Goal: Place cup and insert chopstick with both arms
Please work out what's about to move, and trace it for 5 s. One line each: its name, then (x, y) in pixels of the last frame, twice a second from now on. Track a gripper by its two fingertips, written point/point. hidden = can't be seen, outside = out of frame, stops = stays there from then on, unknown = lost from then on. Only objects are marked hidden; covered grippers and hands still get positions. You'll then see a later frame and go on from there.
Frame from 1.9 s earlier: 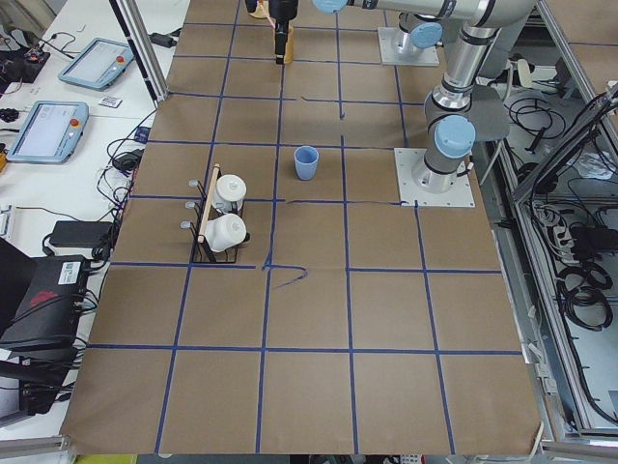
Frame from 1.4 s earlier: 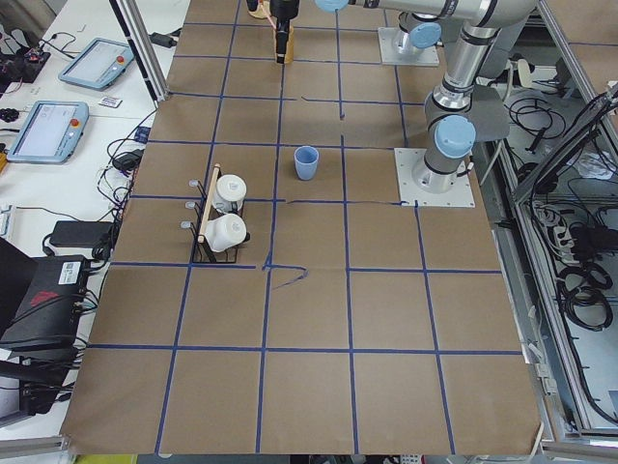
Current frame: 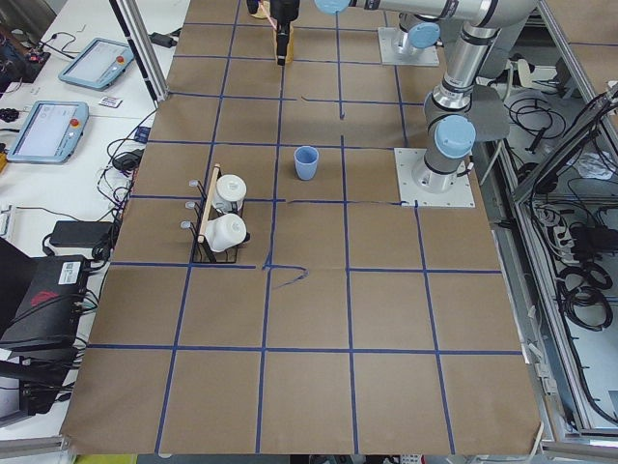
light blue cup: (306, 162) (306, 162) (306, 162) (305, 160) (300, 151) (294, 140) (280, 117) (266, 93) (259, 84) stops
right gripper: (281, 65)/(282, 61) (295, 107)/(295, 103) (308, 147)/(308, 142) (311, 150)/(310, 145) (303, 140)/(302, 135) (294, 128)/(294, 124) (279, 105)/(279, 101) (265, 81)/(265, 78) (259, 73)/(259, 69) (257, 70)/(257, 65) (253, 64)/(254, 59)

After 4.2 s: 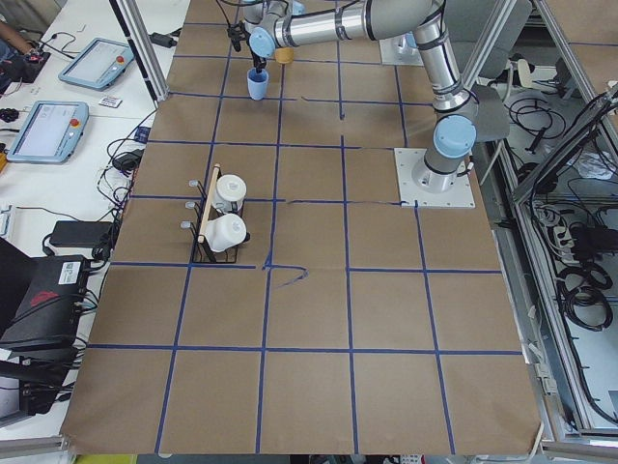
pink chopstick: hidden hidden hidden hidden (252, 37) (253, 49) (254, 61) (253, 67) (249, 68) stops
left gripper: outside outside outside outside (247, 15)/(247, 13) (248, 27)/(248, 24) (248, 38)/(248, 36) (248, 44)/(248, 42) outside outside outside
right gripper: (259, 73)/(259, 69) (255, 68)/(256, 63) (259, 64)/(260, 59) (274, 63)/(275, 59) (286, 63)/(287, 59) stops

